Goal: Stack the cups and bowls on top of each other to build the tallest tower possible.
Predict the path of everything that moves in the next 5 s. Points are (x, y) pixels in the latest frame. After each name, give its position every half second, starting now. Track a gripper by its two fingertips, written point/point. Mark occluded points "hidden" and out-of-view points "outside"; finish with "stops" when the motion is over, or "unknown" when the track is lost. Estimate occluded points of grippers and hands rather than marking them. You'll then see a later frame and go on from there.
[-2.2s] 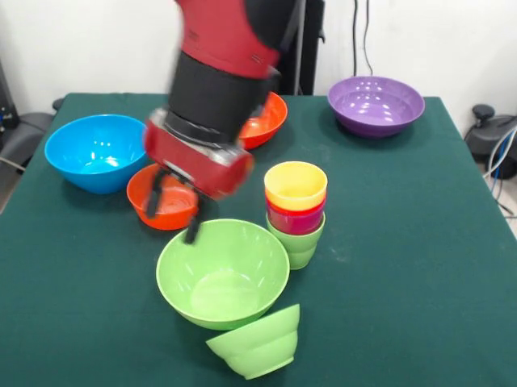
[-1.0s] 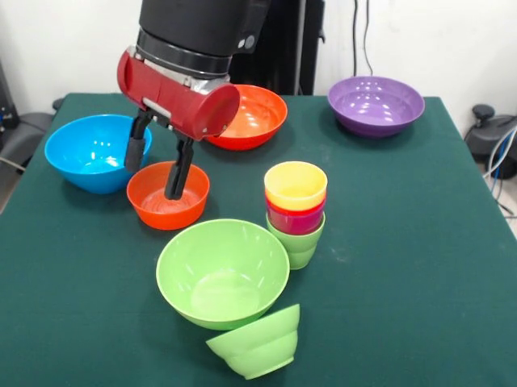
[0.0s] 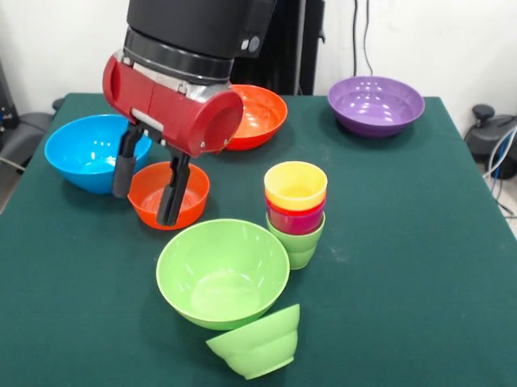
gripper: (160, 217)/(127, 194) (167, 252)/(134, 227) (199, 285)/(165, 258) (222, 305)/(189, 276) (234, 319)/(202, 287) (263, 338)/(231, 304) (289, 356)/(258, 322) (308, 348)/(278, 315) (302, 334)/(273, 302) (274, 319)/(248, 288) (258, 319)/(233, 288)

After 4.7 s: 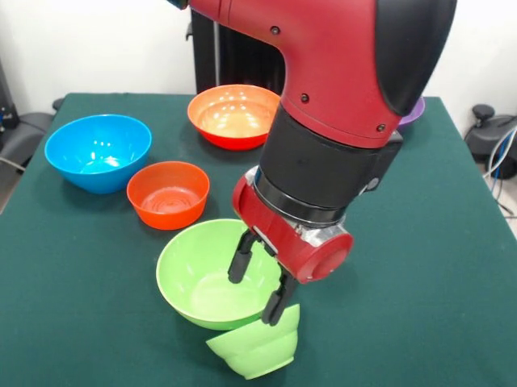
gripper: (265, 316)/(240, 285) (255, 320)/(231, 290) (268, 322)/(243, 292) (281, 322)/(255, 293) (292, 333)/(265, 304) (288, 344)/(261, 316) (268, 336)/(244, 308) (258, 328)/(235, 301) (265, 329)/(241, 301) (275, 334)/(251, 307) (274, 341)/(250, 314)

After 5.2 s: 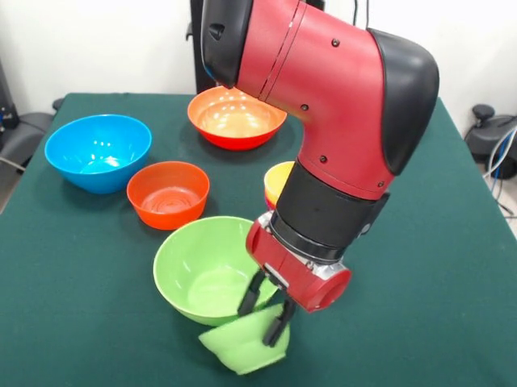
small green ridged bowl: (246, 338) (225, 311) (226, 310) (226, 275) (229, 211) (238, 158) (225, 127) (281, 124) (329, 121) (327, 118) (300, 108)
large green bowl: (219, 271) (188, 227) stops
small orange bowl: (168, 195) (170, 176) stops
blue bowl: (99, 153) (90, 147) stops
gripper: (267, 341)/(246, 318) (253, 333)/(253, 333) (252, 333)/(252, 333) (247, 297)/(247, 297) (253, 228)/(253, 228) (265, 170)/(265, 170) (252, 132)/(252, 132) (315, 130)/(315, 130) (370, 131)/(370, 131) (360, 133)/(360, 133) (331, 128)/(331, 128)

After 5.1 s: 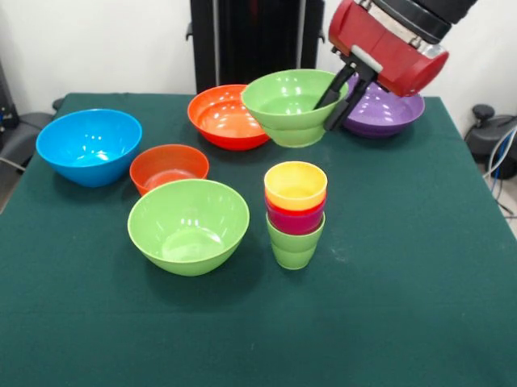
small green ridged bowl: (295, 106) (277, 98) (269, 111) (270, 115) (272, 108) (271, 108) (270, 117) (277, 131) (294, 144) (312, 148) (314, 146)
gripper: (327, 126)/(327, 126) (305, 122)/(305, 122) (295, 137)/(295, 137) (294, 147)/(294, 147) (296, 137)/(296, 137) (296, 137)/(296, 137) (294, 146)/(294, 146) (304, 163)/(304, 163) (324, 178)/(324, 178) (347, 184)/(347, 184) (347, 183)/(347, 183)

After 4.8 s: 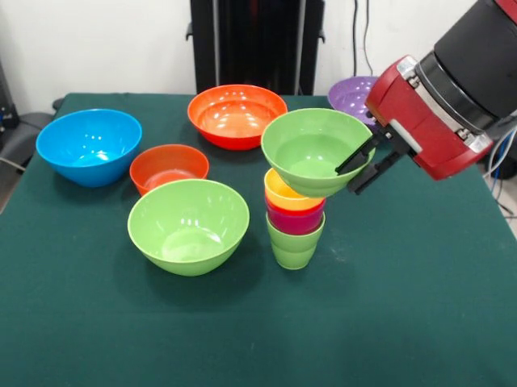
small green ridged bowl: (318, 152) (309, 138) (293, 126) (290, 125) (294, 126) (296, 127) (294, 135) (293, 143) (290, 142) (289, 143) (289, 148)
gripper: (349, 186)/(349, 186) (338, 172)/(338, 172) (320, 156)/(320, 156) (319, 155)/(319, 155) (323, 155)/(323, 155) (324, 156)/(324, 156) (324, 164)/(324, 164) (323, 172)/(323, 172) (319, 170)/(319, 170) (318, 171)/(318, 171) (318, 176)/(318, 176)

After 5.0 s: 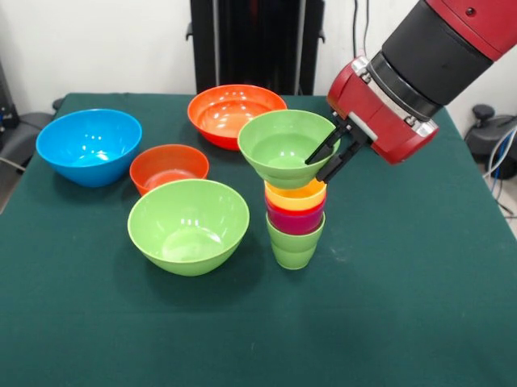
small green ridged bowl: (289, 148) (289, 149) (283, 152) (280, 153) (275, 154) (276, 154) (282, 153) (290, 148) (295, 145) (297, 145) (301, 145)
gripper: (318, 176)/(318, 176) (318, 177)/(318, 177) (311, 179)/(311, 179) (309, 182)/(309, 182) (302, 183)/(302, 183) (303, 183)/(303, 183) (308, 182)/(308, 182) (318, 178)/(318, 178) (324, 175)/(324, 175) (325, 175)/(325, 175) (329, 175)/(329, 175)

